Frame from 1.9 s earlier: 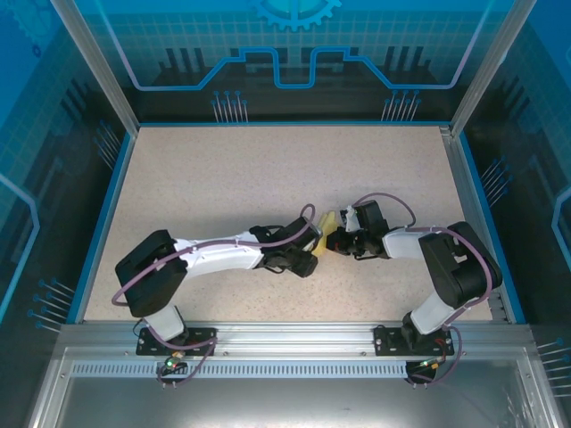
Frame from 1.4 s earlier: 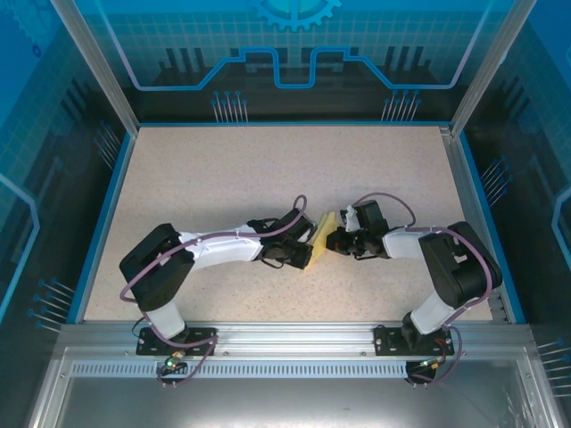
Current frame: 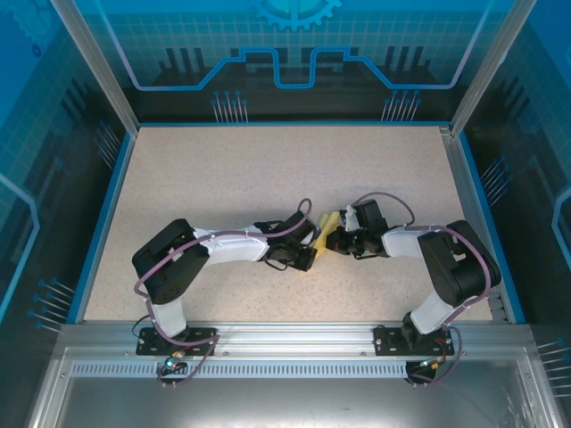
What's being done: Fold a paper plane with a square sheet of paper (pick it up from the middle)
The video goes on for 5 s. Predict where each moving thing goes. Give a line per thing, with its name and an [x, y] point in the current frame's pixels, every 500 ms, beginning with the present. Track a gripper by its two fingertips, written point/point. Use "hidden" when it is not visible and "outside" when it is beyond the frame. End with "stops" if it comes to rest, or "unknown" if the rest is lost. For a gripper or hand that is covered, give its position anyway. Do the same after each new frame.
yellow paper plane: [321, 236] [321, 235] [319, 231] [317, 227] [316, 227] [313, 227] [310, 227] stops
robot's left gripper: [308, 263]/[308, 263] [307, 263]/[307, 263] [306, 259]/[306, 259] [305, 255]/[305, 256] [305, 254]/[305, 254] [305, 254]/[305, 254] [303, 253]/[303, 253] [301, 251]/[301, 251] [298, 249]/[300, 250] [296, 248]/[302, 247] [296, 254]/[302, 254]
robot's right gripper: [326, 244]/[326, 244] [325, 244]/[325, 244] [324, 240]/[324, 240] [321, 238]/[326, 240] [320, 232]/[323, 233] [310, 234]/[312, 234] [304, 231]/[306, 232] [299, 228]/[301, 229] stops

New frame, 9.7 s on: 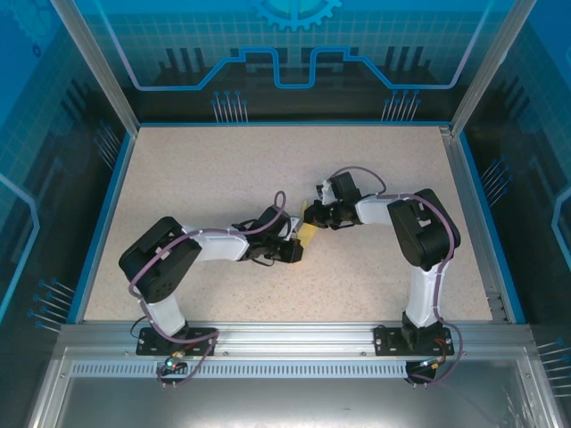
robot's left gripper: [300, 256]/[301, 256] [307, 243]/[308, 243] [304, 251]/[304, 252] [303, 251]/[304, 251] [303, 251]/[303, 251] [302, 250]/[302, 250] [299, 247]/[299, 247] [298, 248]/[298, 248] [297, 252]/[300, 252] [298, 231]/[308, 233] [287, 237]/[299, 240]
robot's right gripper: [304, 220]/[305, 221] [304, 221]/[305, 221] [304, 222]/[305, 222] [299, 218]/[300, 218] [299, 219]/[300, 219] [298, 214]/[299, 215] [297, 208]/[298, 208] [304, 196]/[305, 196] [314, 191]/[316, 192] [319, 211]/[325, 213] [312, 229]/[319, 232]

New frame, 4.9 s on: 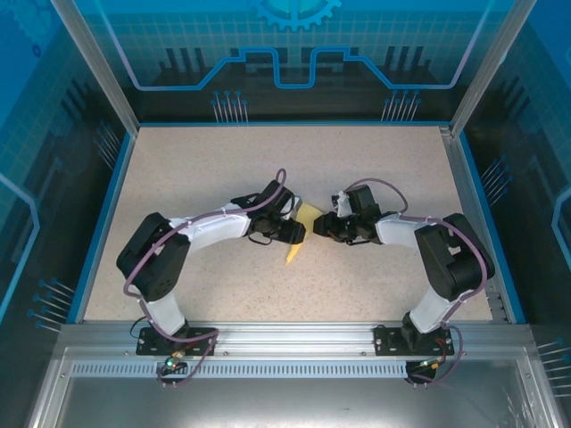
robot's left gripper: [288, 234]/[300, 237] [287, 239]/[293, 240] [282, 245]/[285, 245] [282, 246]/[285, 246] [283, 247]/[284, 247] [284, 246]/[286, 245] [286, 244]/[287, 243] [278, 240]/[286, 238] [264, 241]/[275, 238] [260, 242]/[274, 240] [231, 223]/[259, 225]
robot's right gripper: [313, 229]/[320, 232] [304, 233]/[311, 236] [297, 240]/[303, 242] [293, 238]/[300, 241] [288, 240]/[296, 243] [289, 240]/[296, 242] [294, 240]/[296, 240] [304, 239]/[304, 239] [306, 249]/[310, 248] [303, 250]/[310, 247] [303, 229]/[320, 221]

